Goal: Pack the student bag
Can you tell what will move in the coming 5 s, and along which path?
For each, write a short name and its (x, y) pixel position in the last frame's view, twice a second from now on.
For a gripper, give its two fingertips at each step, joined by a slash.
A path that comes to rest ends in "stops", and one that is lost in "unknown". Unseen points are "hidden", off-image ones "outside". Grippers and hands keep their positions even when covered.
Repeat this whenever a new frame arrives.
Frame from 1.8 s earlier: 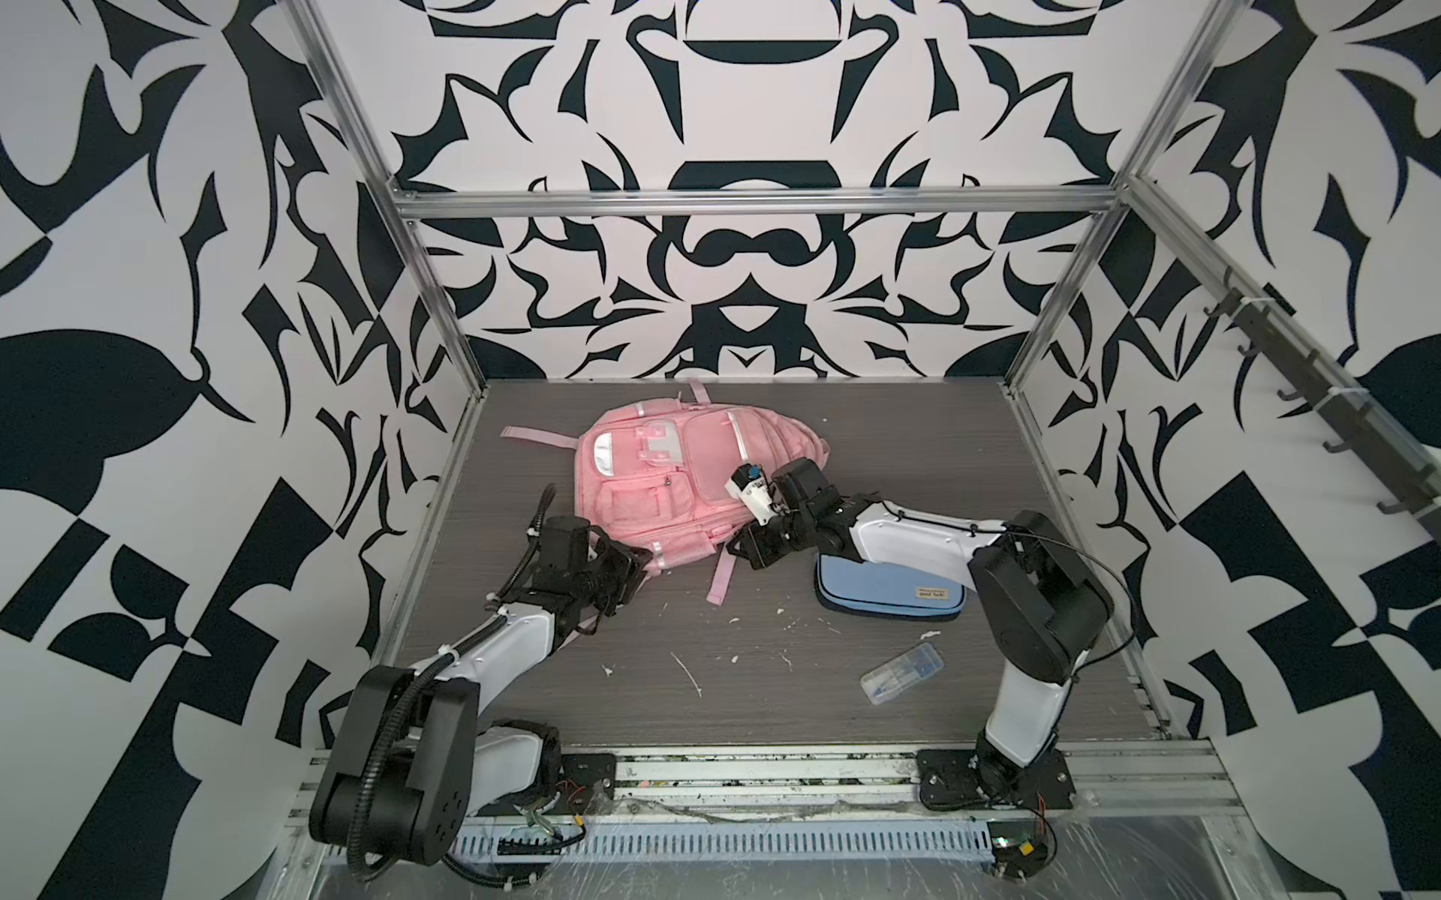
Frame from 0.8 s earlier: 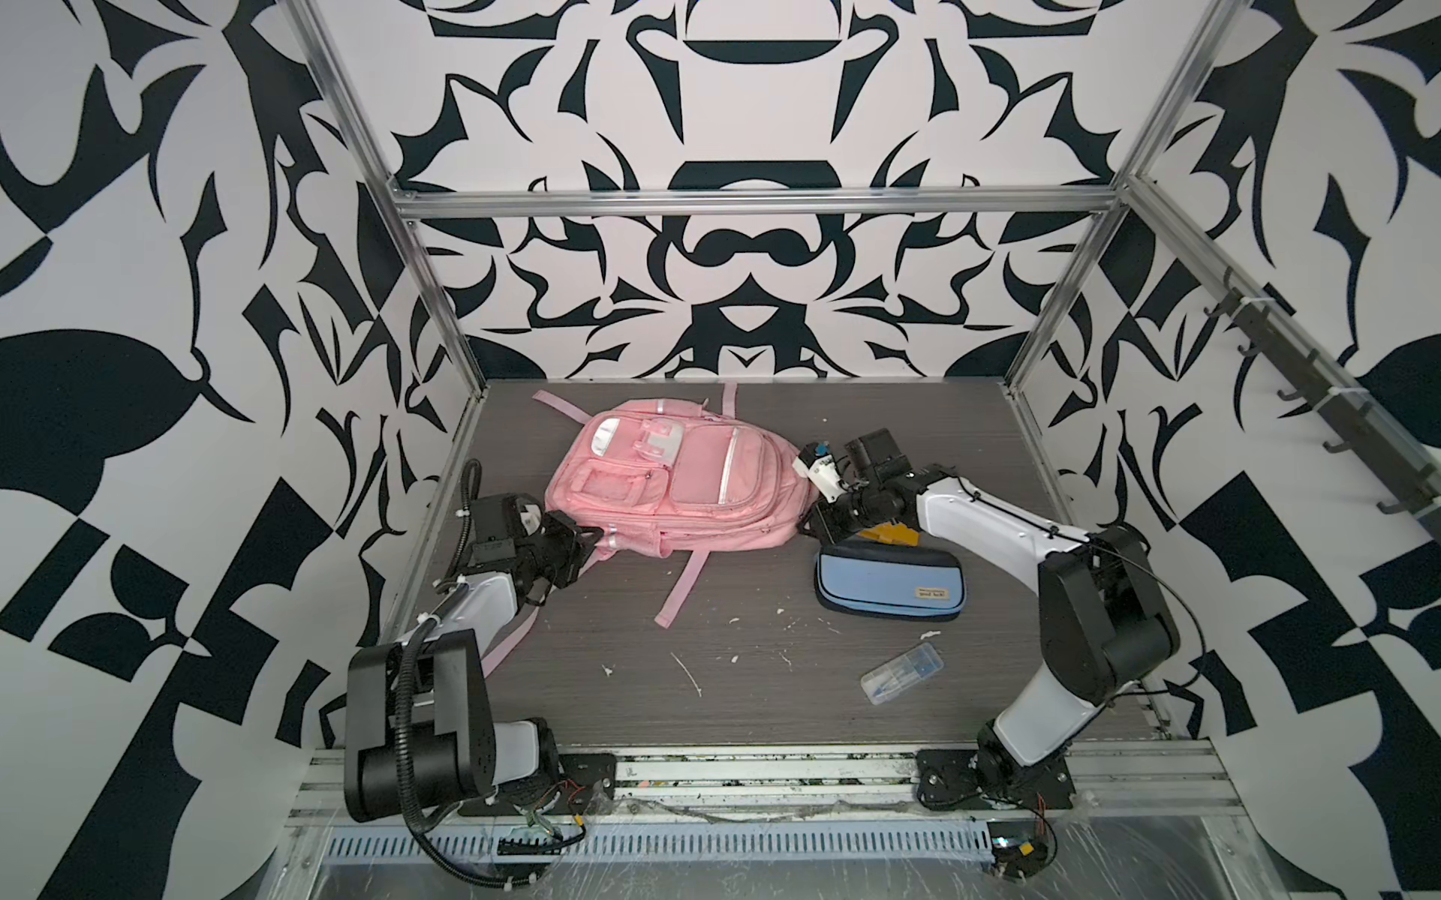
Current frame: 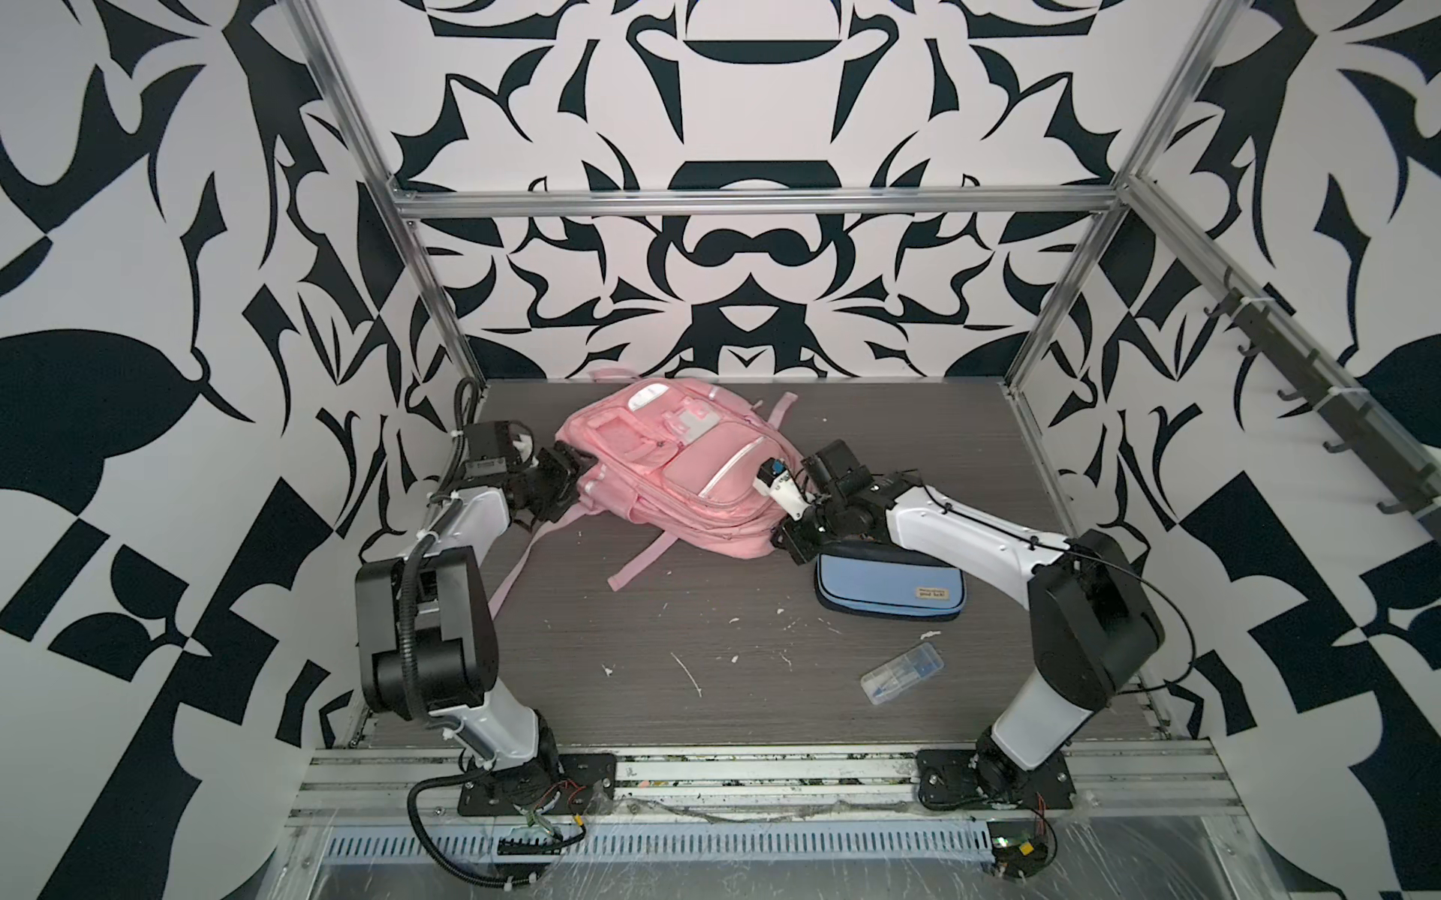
robot's left gripper: (580, 492)/(598, 460) (636, 564)/(664, 523) (701, 542)/(706, 532) (696, 536)/(698, 531) (655, 524)/(657, 518) (640, 565)/(670, 522) (667, 556)/(673, 546) (667, 546)/(669, 543) (652, 552)/(654, 549) (645, 568)/(651, 559) (607, 551)/(636, 521)
robot's right gripper: (773, 542)/(775, 540) (729, 545)/(731, 544) (718, 559)/(720, 558) (775, 534)/(777, 533) (781, 515)/(783, 514) (707, 541)/(708, 540) (704, 558)/(706, 557) (762, 532)/(763, 531) (795, 499)/(796, 498) (762, 525)/(782, 507) (755, 503)/(771, 478)

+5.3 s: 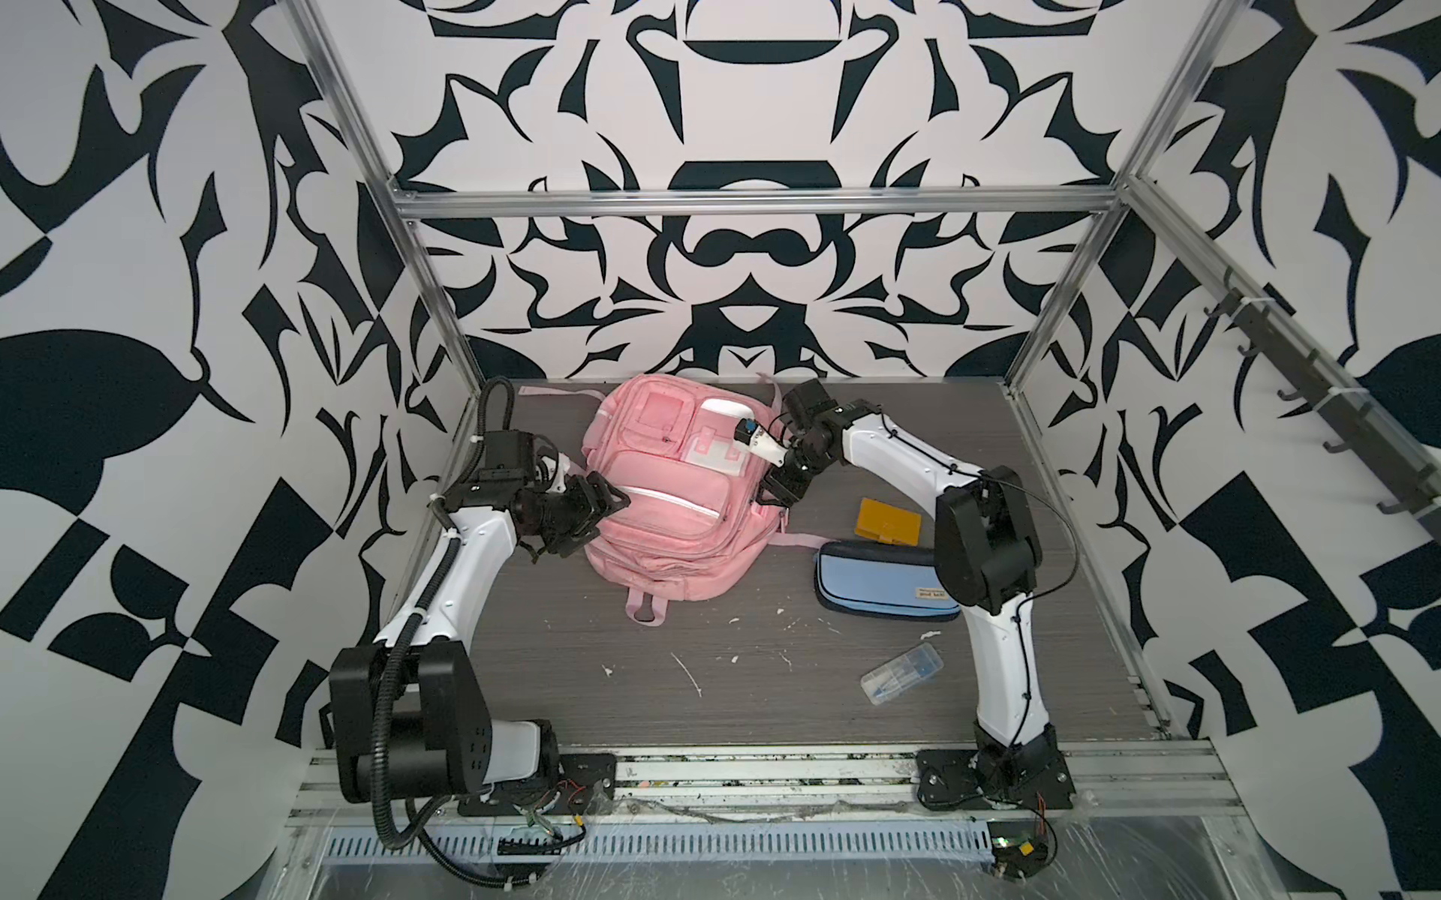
robot's left gripper: (600, 530)/(630, 501) (605, 522)/(632, 493) (603, 524)/(630, 493) (589, 546)/(613, 514) (595, 558)/(617, 527) (597, 561)/(618, 530) (595, 564)/(619, 541) (620, 483)/(652, 466) (663, 482)/(696, 477) (657, 522)/(690, 519) (679, 512)/(712, 512)
robot's right gripper: (757, 501)/(770, 480) (752, 509)/(761, 491) (749, 513)/(759, 494) (750, 512)/(753, 506) (740, 521)/(745, 512) (745, 514)/(747, 512) (762, 525)/(764, 522) (783, 511)/(785, 509) (786, 507)/(788, 505) (782, 496)/(783, 495) (775, 491)/(776, 490)

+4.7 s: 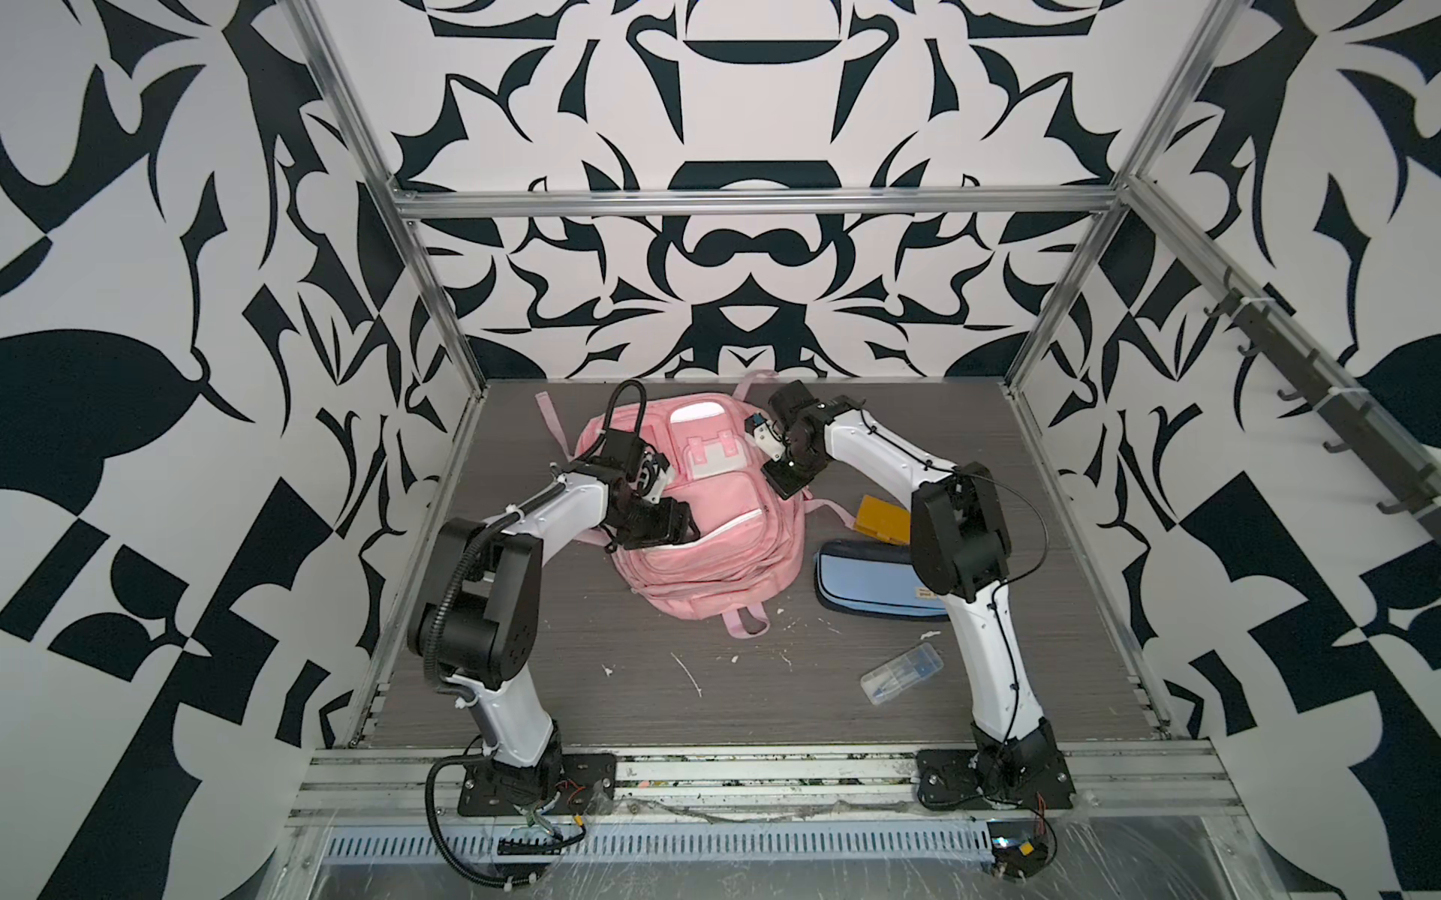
pink backpack: (696, 504) (696, 517) (691, 519) (686, 521) (682, 522) (684, 525) (682, 529) (684, 529) (680, 531) stops
robot's left gripper: (666, 543)/(700, 539) (685, 488)/(717, 491) (681, 499)/(715, 509) (672, 495)/(701, 507) (673, 496)/(698, 508) (677, 500)/(678, 500) (677, 500)/(678, 500) (676, 503)/(677, 503) (670, 525)/(695, 527) (679, 528)/(682, 529) (661, 516)/(664, 515)
robot's right gripper: (777, 489)/(778, 487) (773, 491)/(774, 489) (761, 497)/(763, 495) (758, 506)/(759, 505) (760, 506)/(761, 504) (771, 509)/(772, 507) (781, 553)/(782, 551) (786, 528)/(787, 526) (777, 500)/(779, 498) (779, 500)/(780, 498) (788, 524)/(789, 522)

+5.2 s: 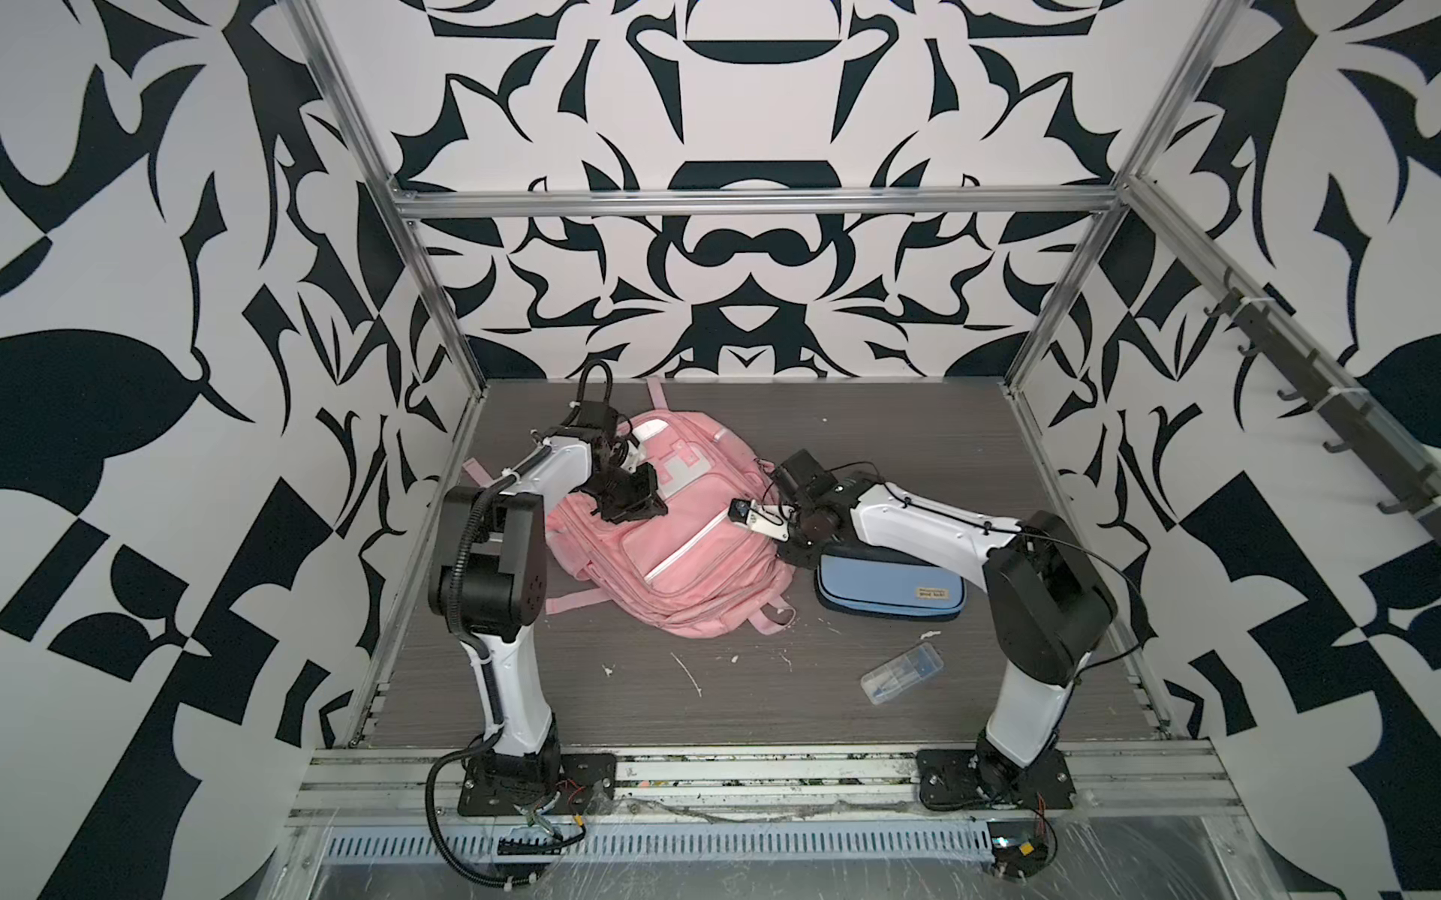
robot's left gripper: (661, 512)/(664, 510) (656, 506)/(659, 503) (640, 506)/(696, 503) (709, 529)/(743, 538) (723, 529)/(749, 541) (727, 527)/(730, 527) (715, 500)/(718, 499) (713, 472)/(715, 470) (713, 460)/(714, 457) (714, 445)/(715, 442) (716, 446)/(717, 443)
robot's right gripper: (781, 546)/(782, 543) (780, 518)/(781, 516) (766, 497)/(767, 495) (773, 495)/(774, 493) (777, 495)/(778, 494) (779, 497)/(781, 496) (756, 527)/(757, 524) (731, 546)/(732, 544) (733, 538)/(734, 536) (710, 538)/(711, 536) (676, 552)/(677, 550)

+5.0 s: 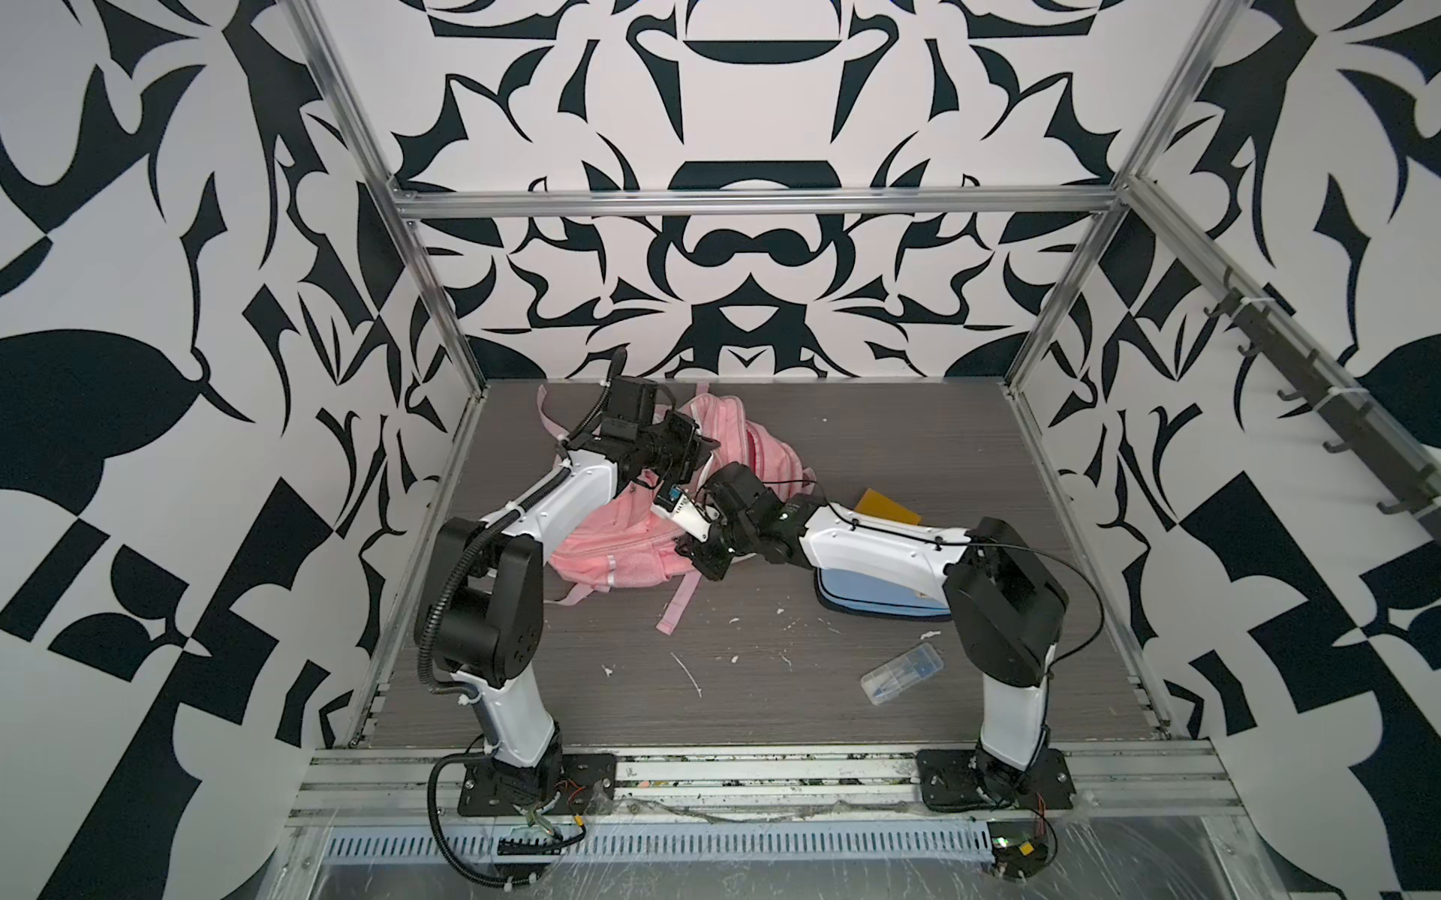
blue pencil case: (889, 580) (889, 580) (889, 580) (889, 580) (889, 580) (889, 580) (889, 580) (889, 580) (888, 577) (896, 556) (868, 486)
robot's left gripper: (716, 446)/(717, 443) (715, 445)/(716, 442) (705, 440)/(706, 437) (704, 450)/(706, 448) (706, 470)/(708, 468) (712, 486)/(714, 485) (717, 505)/(720, 504) (719, 510)/(722, 510) (719, 503)/(722, 502) (719, 495)/(721, 494) (706, 468)/(708, 466)
robot's right gripper: (676, 552)/(677, 550) (668, 555)/(670, 551) (678, 539)/(702, 515) (822, 460)/(861, 455) (863, 494)/(906, 500) (887, 508)/(932, 517) (925, 547)/(976, 560) (941, 573)/(985, 597) (937, 574)/(962, 590) (955, 565)/(957, 566) (937, 496)/(939, 497)

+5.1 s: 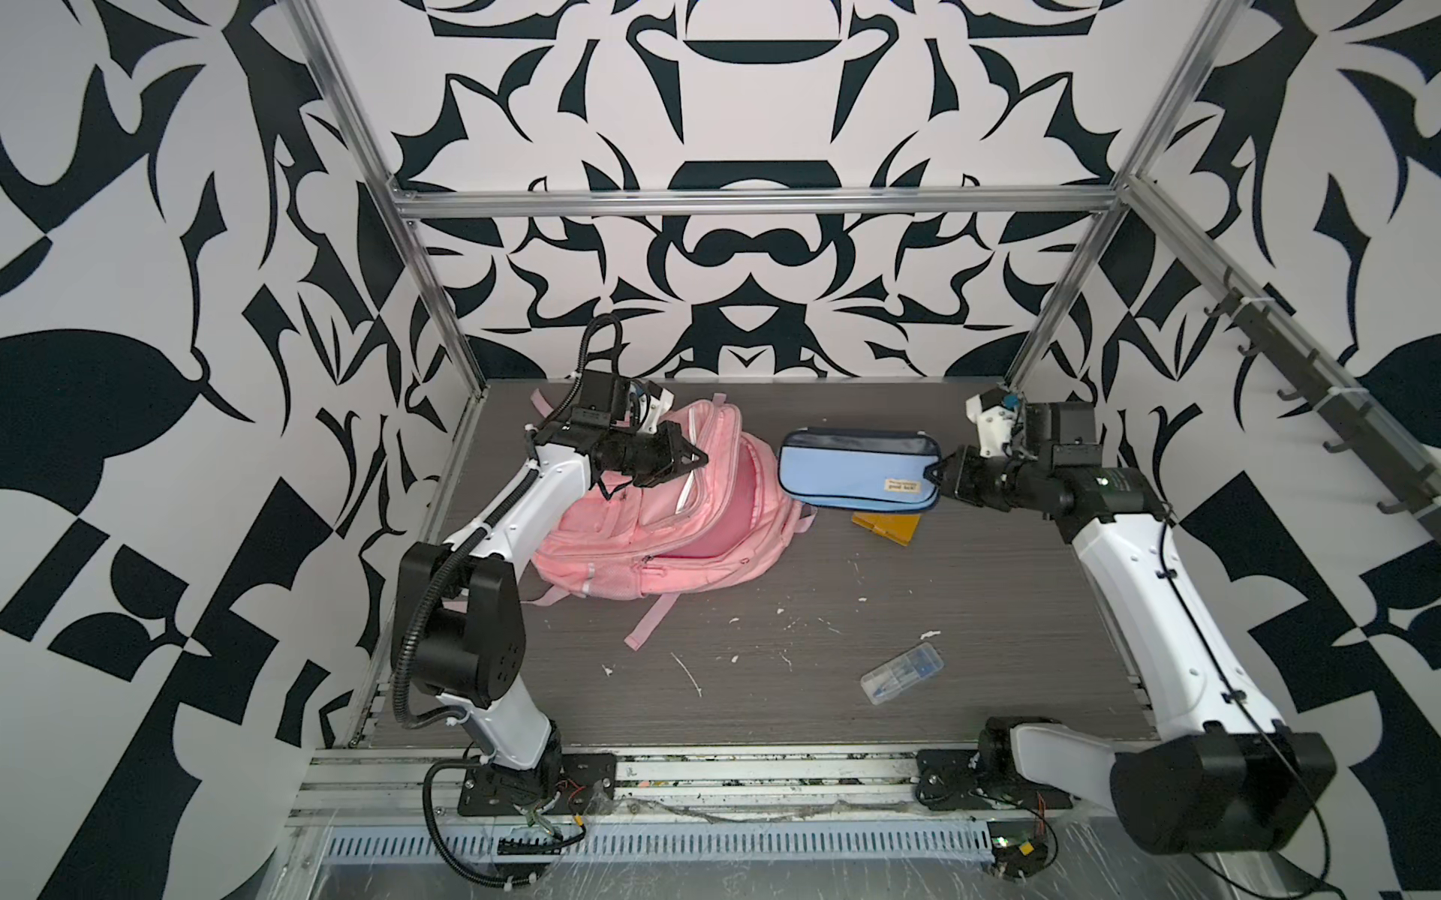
blue pencil case: (860, 470) (778, 475) (712, 479) hidden hidden hidden hidden hidden hidden hidden hidden
robot's left gripper: (705, 461)/(707, 460) (708, 443)/(709, 441) (730, 444)/(731, 443) (732, 438)/(733, 436) (715, 439)/(717, 438) (719, 468)/(736, 453) (661, 548)/(702, 520) (627, 600)/(658, 561) (625, 592)/(637, 571) (632, 587)/(634, 584) (636, 601)/(637, 600)
robot's right gripper: (925, 473)/(927, 474) (827, 475)/(829, 476) (743, 466)/(745, 467) (716, 478)/(723, 482) (777, 427)/(798, 442) (783, 480)/(816, 477) (748, 514)/(789, 500) (727, 513)/(771, 493) (719, 517)/(768, 501) (715, 533)/(766, 517) (707, 555)/(751, 538)

